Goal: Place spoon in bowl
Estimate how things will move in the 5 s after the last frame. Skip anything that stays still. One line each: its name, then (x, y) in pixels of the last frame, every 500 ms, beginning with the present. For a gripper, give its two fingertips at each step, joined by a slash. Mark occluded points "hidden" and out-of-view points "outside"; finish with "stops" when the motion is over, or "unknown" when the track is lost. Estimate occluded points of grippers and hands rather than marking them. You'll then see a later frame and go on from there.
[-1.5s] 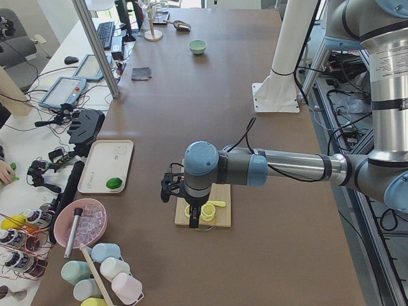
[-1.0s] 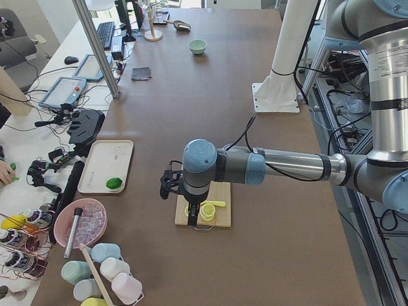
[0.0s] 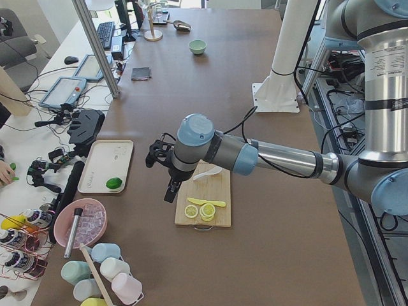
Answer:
green bowl: (198, 47) (198, 47) (198, 47) (198, 47) (198, 47) (198, 47) (197, 52) (195, 64) (194, 76) (194, 85) (196, 91)
robot's left gripper: (169, 199)/(178, 177) (154, 191)/(165, 170) (154, 183)/(165, 165) (154, 181)/(165, 163) (154, 181)/(166, 163) (154, 182)/(166, 163) (155, 182)/(166, 163) (155, 182)/(166, 163) (156, 180)/(167, 162) (158, 176)/(168, 158) (160, 175)/(168, 157)
robot's right gripper: (209, 5)/(207, 1) (204, 5)/(202, 1) (197, 20)/(197, 15) (193, 38)/(195, 34) (194, 45)/(196, 42) (195, 46)/(197, 44) (199, 47)/(201, 45) (197, 48)/(197, 48) (195, 62)/(196, 62) (201, 87)/(201, 87) (200, 89)/(203, 86)

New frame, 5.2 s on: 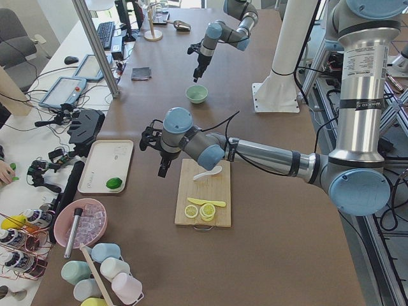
white spoon: (208, 173) (208, 173) (208, 173) (208, 173) (208, 173) (208, 173) (203, 152) (196, 126) (191, 106) (192, 101) (193, 97)
robot's left gripper: (164, 172)/(170, 154) (186, 171)/(184, 153) (204, 180)/(200, 165) (204, 182)/(201, 171) (205, 181)/(202, 171) (203, 178)/(201, 173) (201, 169)/(200, 166) (188, 136)/(187, 134) (188, 105)/(187, 103) (191, 95)/(190, 93) (194, 98)/(190, 87)
robot's right gripper: (194, 82)/(199, 77) (179, 51)/(182, 45) (183, 22)/(183, 18) (187, 15)/(187, 10) (188, 14)/(188, 10) (188, 14)/(188, 10) (190, 14)/(190, 10) (198, 13)/(197, 8) (205, 12)/(205, 7) stops

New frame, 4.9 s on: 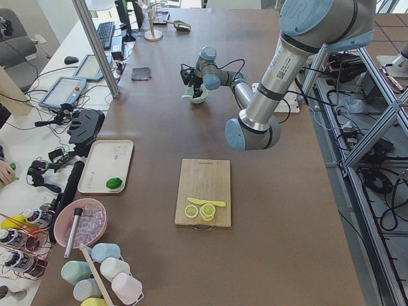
robot's left gripper: (193, 98)/(190, 88) (191, 105)/(188, 93) (179, 133)/(183, 119) (173, 189)/(183, 170) (189, 228)/(199, 205) (195, 236)/(204, 212) stops
robot's right gripper: (206, 12)/(206, 7) (207, 13)/(207, 8) (209, 13)/(209, 8) (209, 14)/(209, 8) (210, 14)/(210, 9) (211, 14)/(211, 9) (214, 15)/(214, 10) stops

